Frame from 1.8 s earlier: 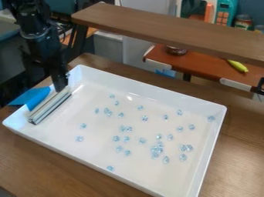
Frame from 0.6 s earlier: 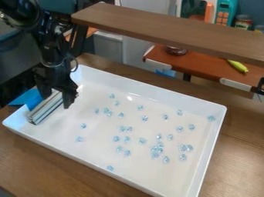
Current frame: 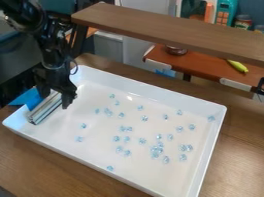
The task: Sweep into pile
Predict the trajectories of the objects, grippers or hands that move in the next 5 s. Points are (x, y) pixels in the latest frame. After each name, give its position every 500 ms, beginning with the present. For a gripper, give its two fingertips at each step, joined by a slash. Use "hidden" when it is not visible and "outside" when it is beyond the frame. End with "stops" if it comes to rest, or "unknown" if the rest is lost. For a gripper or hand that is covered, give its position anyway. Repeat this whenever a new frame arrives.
silver metal bar: (50, 106) (50, 106) (49, 107) (50, 115) (63, 122) (86, 132) (119, 146) (146, 153) (143, 141) (104, 109) (83, 92)
small blue crystal beads: (143, 134) (143, 134) (143, 134) (143, 134) (143, 134) (144, 135) (149, 137) (154, 138) (156, 139) stops
black robot gripper: (44, 98)/(64, 109) (43, 101)/(61, 112) (42, 102)/(52, 110) (43, 111)/(54, 118) (56, 118)/(67, 125) (80, 128)/(91, 134) (112, 141)/(124, 147) (140, 147)/(153, 153) (137, 135)/(150, 141) (96, 104)/(109, 109) (75, 88)/(86, 93)

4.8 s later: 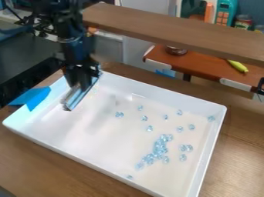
silver metal bar: (82, 90) (86, 94) (90, 98) (97, 103) (118, 114) (138, 124) (139, 121) (136, 115) (133, 113) (129, 119) (126, 125)
small blue crystal beads: (156, 139) (156, 139) (156, 140) (157, 140) (159, 142) (162, 143) (163, 144) stops
black robot gripper: (73, 87)/(85, 91) (78, 91)/(89, 95) (82, 95)/(93, 100) (90, 100)/(101, 105) (111, 110)/(122, 116) (132, 120)/(143, 125) (133, 116)/(145, 122) (130, 109)/(142, 116) (127, 109)/(139, 114) (122, 117)/(136, 119) (118, 125)/(134, 125)

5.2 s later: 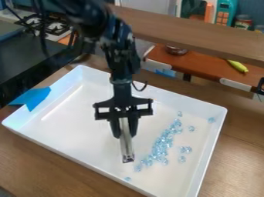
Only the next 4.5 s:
silver metal bar: (125, 137) (126, 147) (127, 156) (141, 147) (156, 135) (159, 129) (161, 124) (139, 107) (95, 92) (68, 97)
small blue crystal beads: (165, 145) (165, 145) (166, 145) (170, 134) (174, 123) (177, 120) (180, 117) stops
white plastic tray: (121, 131) (121, 131) (121, 131) (121, 124) (121, 116) (121, 114) (121, 112) stops
black robot gripper: (117, 138)/(133, 137) (118, 148)/(133, 146) (119, 156)/(134, 155) (133, 147)/(148, 145) (148, 136)/(163, 133) (151, 130)/(165, 127) (154, 125)/(168, 122) (131, 108)/(145, 105) (88, 90)/(100, 91) (62, 96)/(73, 97)

